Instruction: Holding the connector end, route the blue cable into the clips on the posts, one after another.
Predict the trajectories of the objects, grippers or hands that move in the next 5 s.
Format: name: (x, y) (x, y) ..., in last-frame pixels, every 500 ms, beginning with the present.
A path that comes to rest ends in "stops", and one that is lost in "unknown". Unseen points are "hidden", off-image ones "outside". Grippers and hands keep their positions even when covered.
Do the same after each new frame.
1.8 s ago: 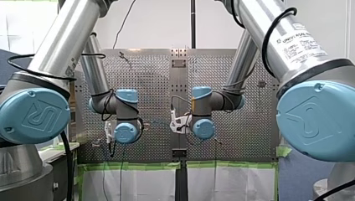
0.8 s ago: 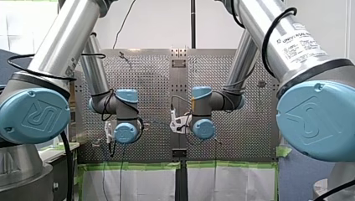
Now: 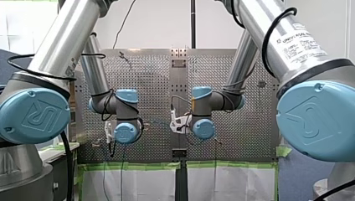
blue cable: (123, 153) (123, 153) (123, 153) (123, 153) (123, 154) (122, 155) (122, 157) (122, 157) (122, 156) (123, 153) (118, 145)
robot's left gripper: (140, 122) (140, 122) (140, 122) (140, 122) (140, 122) (139, 128) (139, 132) (139, 132) (139, 132) (144, 128) (134, 120)
robot's right gripper: (189, 119) (189, 119) (189, 119) (189, 119) (189, 119) (188, 122) (188, 132) (188, 132) (188, 132) (180, 126) (178, 110)

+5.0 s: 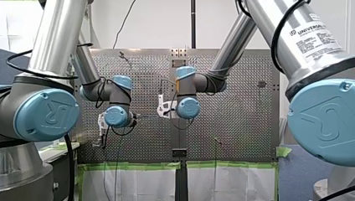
blue cable: (118, 145) (110, 139) (109, 131) (107, 123) (104, 117) (101, 113) (98, 109) (96, 106) (95, 104) (93, 103) (98, 107)
robot's left gripper: (134, 120) (123, 110) (122, 89) (120, 80) (118, 70) (115, 60) (111, 55) (109, 53) (108, 49) (108, 47) (111, 53)
robot's right gripper: (178, 110) (169, 99) (165, 92) (162, 82) (155, 65) (154, 57) (151, 51) (148, 45) (149, 49) stops

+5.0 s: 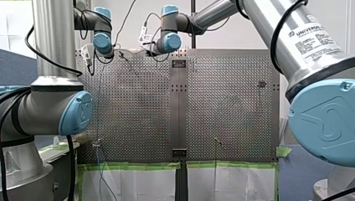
blue cable: (98, 107) (100, 108) (101, 109) (99, 110) (99, 111) (98, 112) (95, 113) (93, 113) (92, 113) (93, 113) (102, 113)
robot's left gripper: (111, 53) (110, 55) (113, 57) (114, 58) (113, 61) (112, 62) (111, 61) (110, 60) (109, 60) (110, 66) (111, 63)
robot's right gripper: (150, 51) (151, 53) (151, 55) (151, 56) (155, 58) (155, 58) (157, 61) stops

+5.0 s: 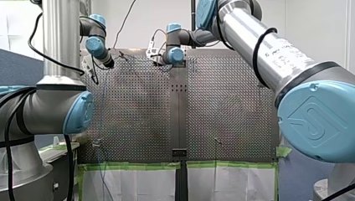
blue cable: (102, 113) (114, 112) (109, 111) (105, 110) (107, 110) (112, 110) (109, 110) stops
robot's left gripper: (111, 63) (113, 63) (116, 56) (117, 53) (118, 52) (120, 52) (121, 52) (122, 52) (128, 50) (133, 47) (133, 54)

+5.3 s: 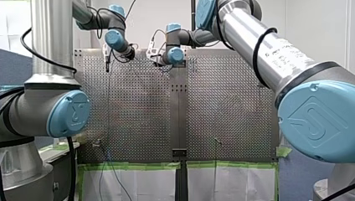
blue cable: (108, 110) (110, 110) (112, 110) (108, 110) (109, 111) (110, 112) (110, 115) (105, 117) (105, 117) (109, 117) (112, 116)
robot's left gripper: (133, 54) (132, 55) (131, 55) (130, 55) (130, 55) (134, 61) (141, 71) (146, 73) (151, 84) (153, 89) (154, 99)
robot's right gripper: (157, 62) (157, 62) (157, 62) (158, 62) (158, 62) (158, 66) (163, 78) (168, 88) (171, 94) (174, 103) (176, 110)

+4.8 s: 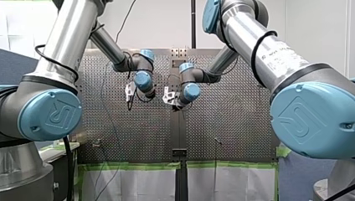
blue cable: (111, 117) (114, 114) (112, 111) (113, 104) (107, 92) (106, 86) (107, 83) (110, 80) (113, 78) (115, 75) (117, 74)
robot's left gripper: (153, 93) (157, 107) (158, 111) (169, 124) (176, 132) (181, 146) (180, 153) (187, 155) (194, 148) (201, 148) (204, 149)
robot's right gripper: (175, 107) (180, 113) (185, 121) (190, 129) (197, 136) (206, 143) (211, 146) (210, 146) (224, 137) (231, 138) (236, 143)

